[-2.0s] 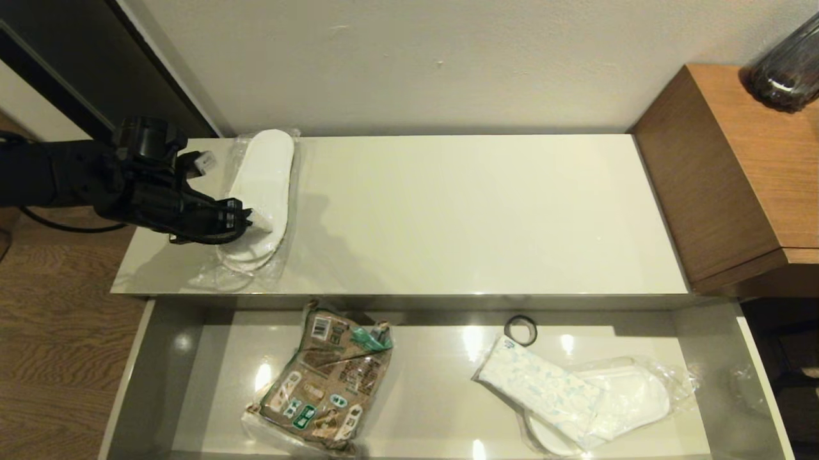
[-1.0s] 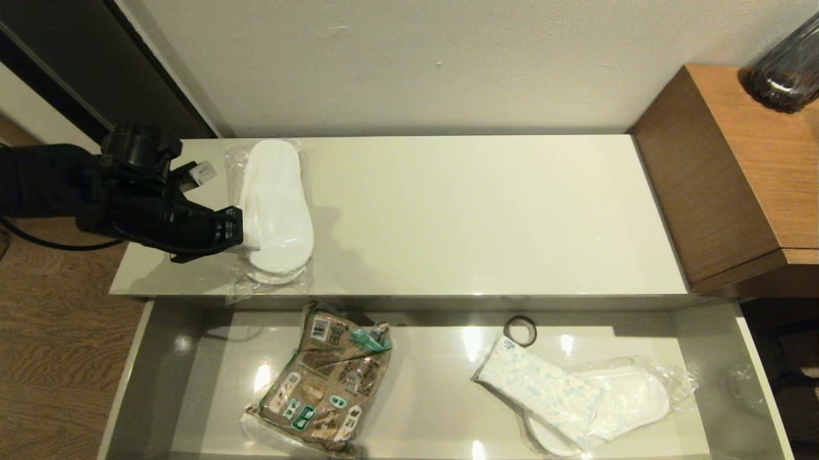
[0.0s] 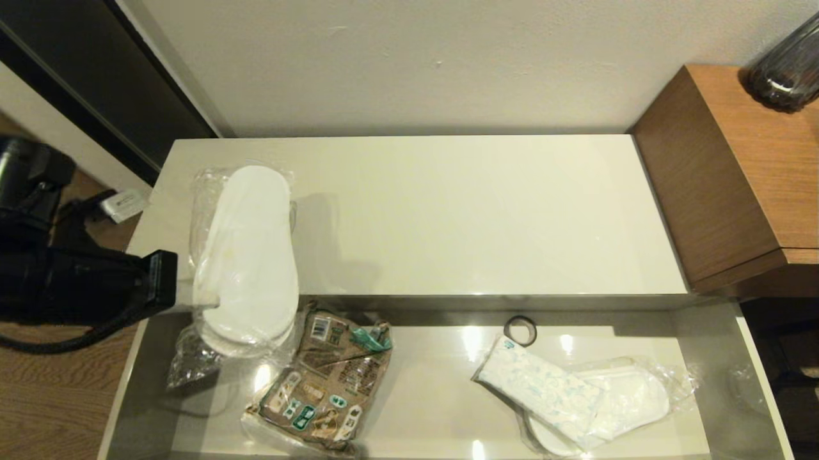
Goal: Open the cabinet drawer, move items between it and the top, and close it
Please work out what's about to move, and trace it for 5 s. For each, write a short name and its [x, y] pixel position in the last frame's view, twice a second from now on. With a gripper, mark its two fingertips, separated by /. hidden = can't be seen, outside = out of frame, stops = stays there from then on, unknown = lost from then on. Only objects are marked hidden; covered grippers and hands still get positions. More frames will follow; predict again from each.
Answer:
white slippers in clear plastic bag: [246, 263] [197, 374] [203, 406] [218, 414] [242, 396] stops
robot's left gripper: [211, 302]/[214, 301] [155, 414]/[158, 411] outside [197, 414]/[200, 411] [225, 394]/[240, 382] [215, 400]/[264, 357] [181, 437]/[190, 430] outside outside outside outside

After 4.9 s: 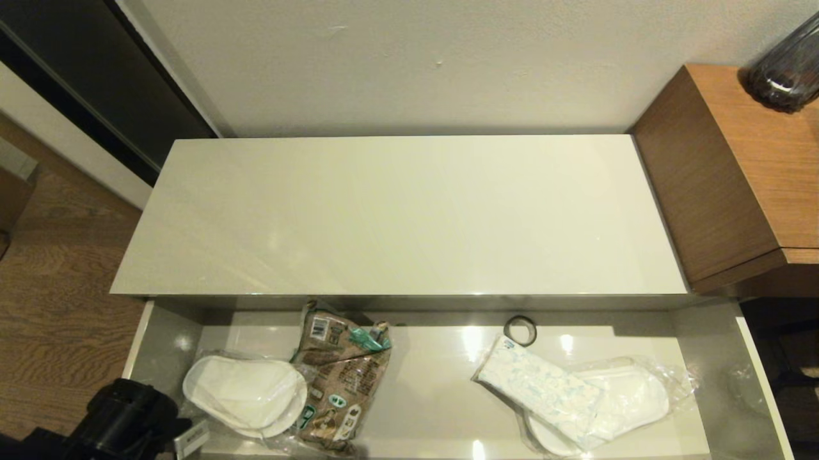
white slippers in clear plastic bag: [244, 396] [244, 396] [244, 396] [245, 394] [253, 360] [266, 302] hidden hidden hidden hidden hidden
glossy white cabinet drawer: [443, 386] [443, 386] [443, 386] [443, 385] [443, 370] [443, 329] [442, 321] [442, 313] stops
white packet with blue pattern: [541, 390] [541, 390] [541, 390] [541, 388] [542, 361] [535, 302] hidden hidden hidden hidden hidden
robot's left gripper: outside outside outside outside outside [281, 369]/[284, 368] [290, 236]/[292, 235] [193, 228]/[196, 226] outside stops

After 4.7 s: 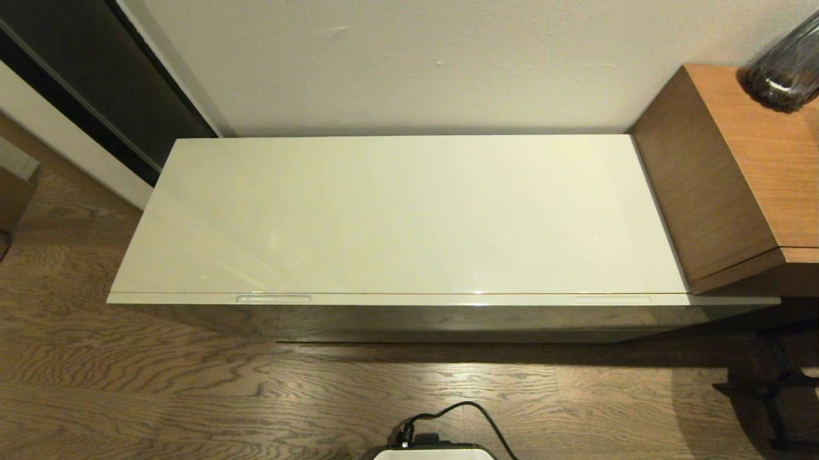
robot's right gripper: outside outside outside outside outside outside outside outside outside outside [709, 324]/[711, 324]

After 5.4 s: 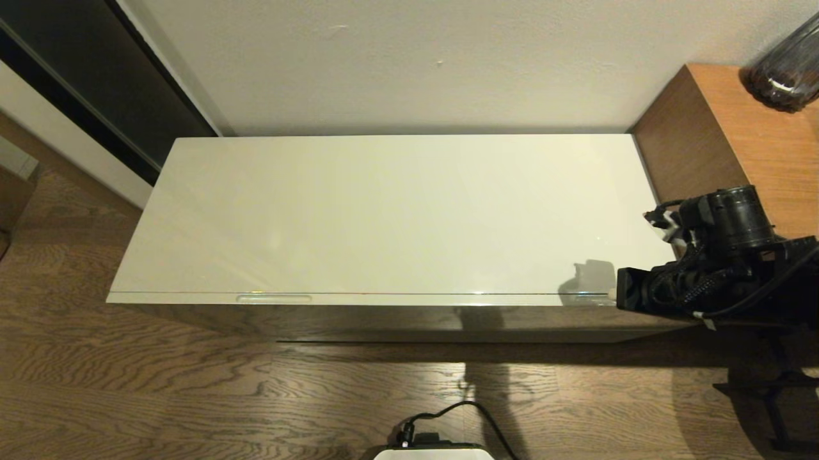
glossy white cabinet drawer: [442, 310] [442, 310] [442, 310] [442, 310] [442, 310] [442, 310] [442, 310] [442, 315] [440, 345] [442, 356] [443, 356]
robot's right gripper: [606, 292]/[607, 292] [592, 298]/[593, 298] [589, 300]/[591, 300] [608, 361]/[610, 361] [661, 415]/[663, 415] [612, 317]/[614, 317] [586, 297]/[588, 298] [588, 316]/[590, 317] [613, 407]/[615, 408] [643, 380]/[646, 381] [653, 342]/[655, 343]

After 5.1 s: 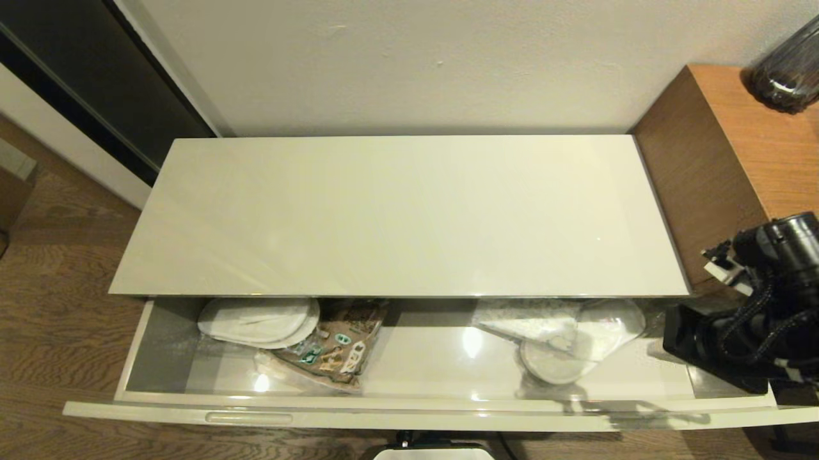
white slippers in clear plastic bag: [258, 319] [258, 319] [258, 319] [256, 331] [255, 341] [255, 342] [253, 348] [251, 354] stops
glossy white cabinet drawer: [443, 356] [443, 356] [443, 356] [443, 365] [443, 371] [443, 372] stops
white packet with blue pattern: [543, 321] [543, 321] [543, 321] [543, 337] [544, 346] [544, 348] [544, 353] [544, 359] stops
robot's right gripper: [644, 352]/[646, 353] [603, 364]/[604, 365] [607, 400]/[609, 401] [643, 440]/[645, 441] outside [642, 438]/[644, 439] outside outside outside [705, 420]/[707, 421] [622, 338]/[624, 338]

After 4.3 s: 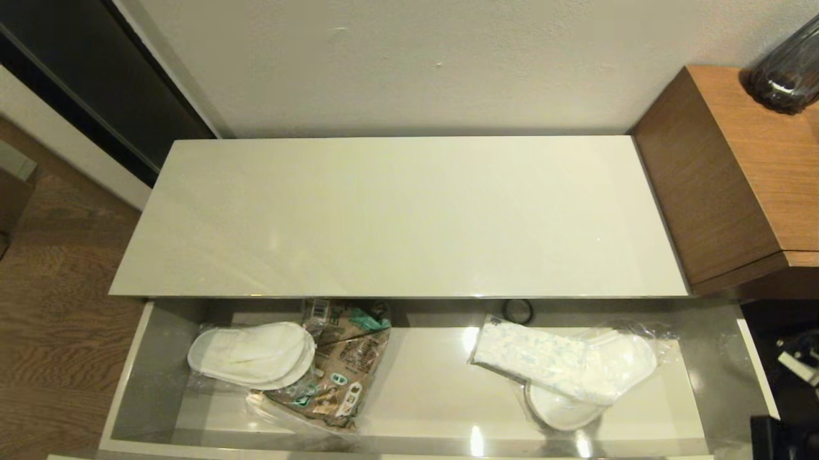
white packet with blue pattern: [544, 360] [544, 360] [544, 360] [544, 360] [544, 360] [544, 360] [544, 360] [544, 360] [544, 360] [544, 360] [562, 357]
robot's right gripper: outside [646, 362]/[648, 362] [654, 367]/[656, 366] [678, 423]/[680, 422] [617, 412]/[620, 405] [597, 417]/[608, 372] [532, 395]/[551, 349] [506, 383]/[528, 340] [502, 380]/[526, 338] [508, 365]/[522, 344] [524, 360]/[530, 349]

